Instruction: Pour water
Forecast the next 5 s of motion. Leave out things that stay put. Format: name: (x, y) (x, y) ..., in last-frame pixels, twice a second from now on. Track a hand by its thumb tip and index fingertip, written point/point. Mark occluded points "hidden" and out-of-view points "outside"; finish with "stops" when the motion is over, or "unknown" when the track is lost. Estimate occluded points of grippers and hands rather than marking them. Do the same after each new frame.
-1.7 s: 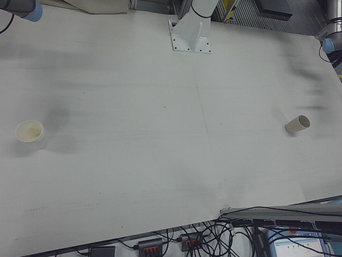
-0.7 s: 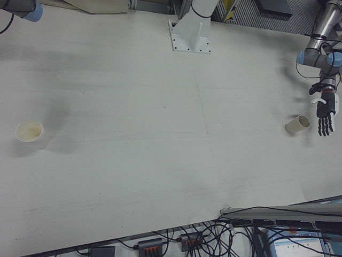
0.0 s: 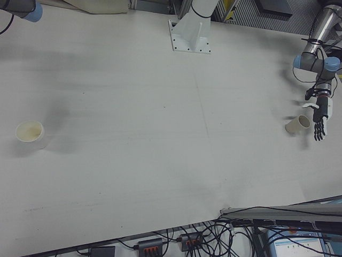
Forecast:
beige paper cup: (298, 124) (298, 124) (297, 125) (296, 126) (297, 126) (303, 122) (310, 118) (315, 115) (318, 114) (313, 116) (307, 117)
left robot hand: outside outside outside outside outside outside (9, 68)/(1, 98) (7, 73)/(0, 106) (5, 84)/(2, 120) (19, 97)/(12, 134) (33, 109)/(23, 147)
right robot hand: (302, 107)/(324, 135) (298, 111)/(318, 137) (294, 115)/(310, 138) (290, 119)/(300, 138) (290, 120)/(296, 136) (298, 116)/(304, 128) (305, 113)/(313, 121) (312, 110)/(321, 116) (315, 109)/(325, 115) (309, 110)/(319, 117) (304, 112)/(313, 118)

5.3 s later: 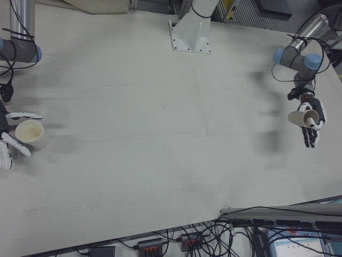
white ribbed cup: (32, 134) (26, 125) (19, 116) (34, 106) (120, 91) (199, 80) (267, 74) (259, 77) (184, 79) (80, 78) (7, 77)
beige paper cup: (304, 118) (303, 117) (301, 116) (297, 114) (283, 104) (274, 99) hidden (269, 93) (275, 98) (284, 108) (297, 119)
left robot hand: (42, 117)/(30, 156) (41, 116)/(31, 144) (40, 114)/(32, 133) (54, 108)/(52, 123) (118, 84)/(133, 122) (186, 68)/(210, 114) (262, 63)/(280, 95) (256, 67)/(270, 95) (188, 73)/(194, 97) (97, 80)/(93, 98) (33, 85)/(23, 99)
right robot hand: (300, 112)/(309, 119) (299, 111)/(308, 118) (297, 111)/(306, 117) (292, 107)/(302, 114) (277, 97)/(287, 105) (264, 88)/(275, 96) (257, 83)/(266, 91) (261, 83)/(269, 91) (269, 90)/(278, 98) (279, 101)/(288, 108) (292, 113)/(301, 120)

